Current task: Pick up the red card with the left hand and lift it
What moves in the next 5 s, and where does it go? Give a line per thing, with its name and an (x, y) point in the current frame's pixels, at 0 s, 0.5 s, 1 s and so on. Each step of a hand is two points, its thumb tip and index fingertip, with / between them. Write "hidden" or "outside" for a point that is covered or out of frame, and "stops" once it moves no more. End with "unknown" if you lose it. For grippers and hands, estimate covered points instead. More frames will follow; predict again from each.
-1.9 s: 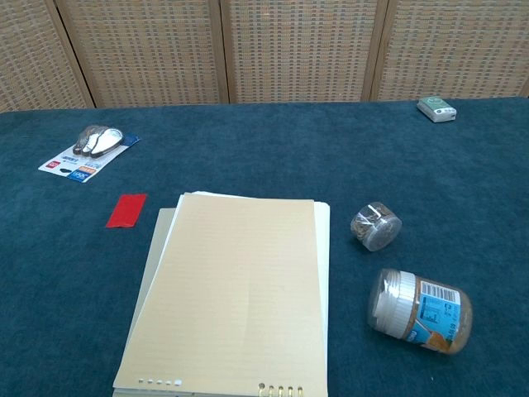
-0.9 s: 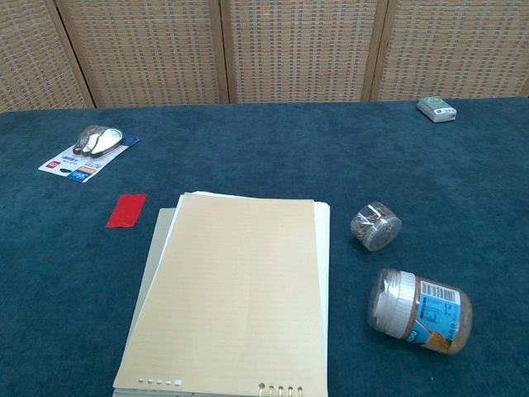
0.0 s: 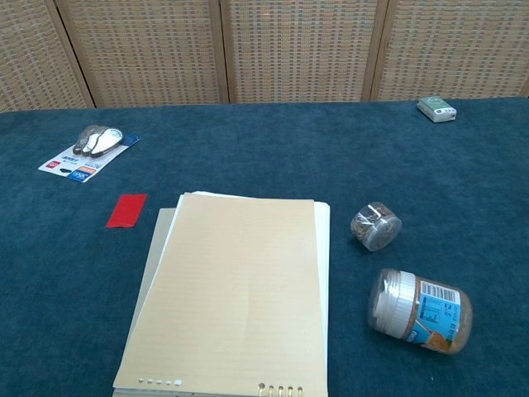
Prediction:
left robot hand: outside (4, 191)/(31, 100) (72, 215)/(98, 144) (109, 220)/(135, 157) (114, 222)/(140, 159) (117, 224)/(143, 162) (115, 228)/(141, 168) (115, 228)/(141, 171) (119, 220)/(144, 164) (119, 208)/(142, 150) (113, 201)/(133, 147)

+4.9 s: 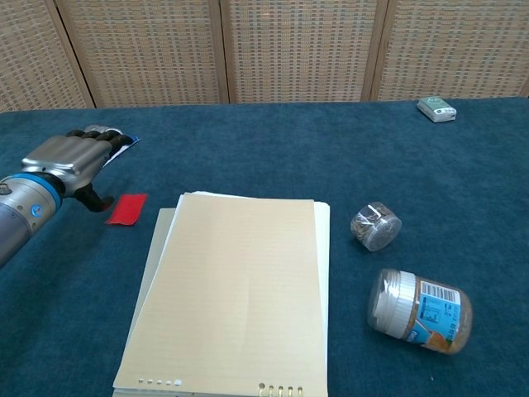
left robot hand: (112, 198)/(132, 141) (114, 212)/(135, 167) (105, 222)/(127, 185) (107, 238)/(135, 177) (106, 235)/(136, 169) (109, 232)/(139, 171) (114, 229)/(142, 172) (116, 225)/(144, 172) (119, 222)/(143, 178) (122, 221)/(132, 205) (123, 220)/(130, 209)

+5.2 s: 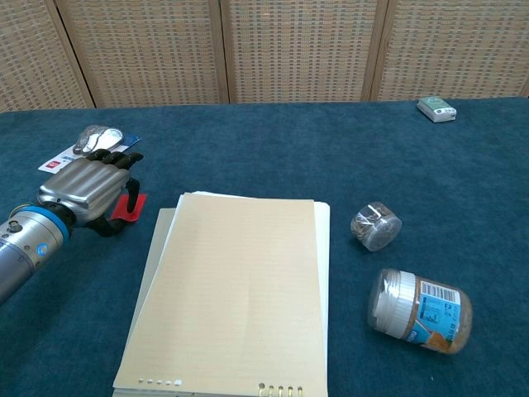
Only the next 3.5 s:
red card: (127, 208) (127, 206) (126, 206) (121, 197) (123, 173) (139, 128) hidden hidden
left robot hand: (123, 220)/(130, 211) (124, 218)/(127, 212) (122, 214)/(127, 207) (115, 197)/(120, 190) (115, 168)/(121, 159) (129, 123)/(133, 114) outside outside

